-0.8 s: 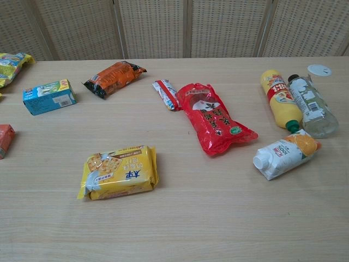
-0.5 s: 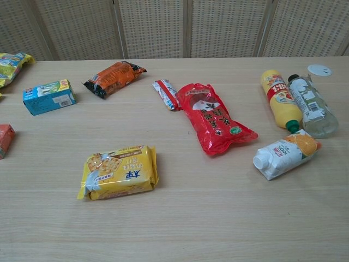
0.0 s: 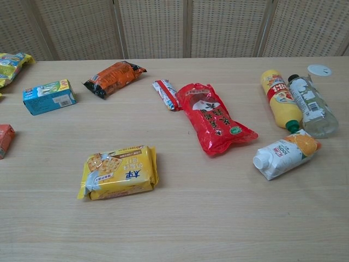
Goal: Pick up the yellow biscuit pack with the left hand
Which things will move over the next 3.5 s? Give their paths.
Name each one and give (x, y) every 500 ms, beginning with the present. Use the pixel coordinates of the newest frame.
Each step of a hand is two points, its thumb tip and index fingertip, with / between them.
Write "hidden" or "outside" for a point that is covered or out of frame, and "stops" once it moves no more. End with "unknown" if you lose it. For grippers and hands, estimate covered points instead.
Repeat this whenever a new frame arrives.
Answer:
yellow biscuit pack: (119, 172) (119, 172) (119, 172) (120, 174) (122, 172) (118, 115) (104, 44) hidden
left robot hand: outside (17, 154)/(57, 75) (64, 184)/(96, 114) (97, 193)/(123, 132) (127, 195)/(145, 144) (125, 132)/(135, 81) (111, 62)/(117, 1) outside

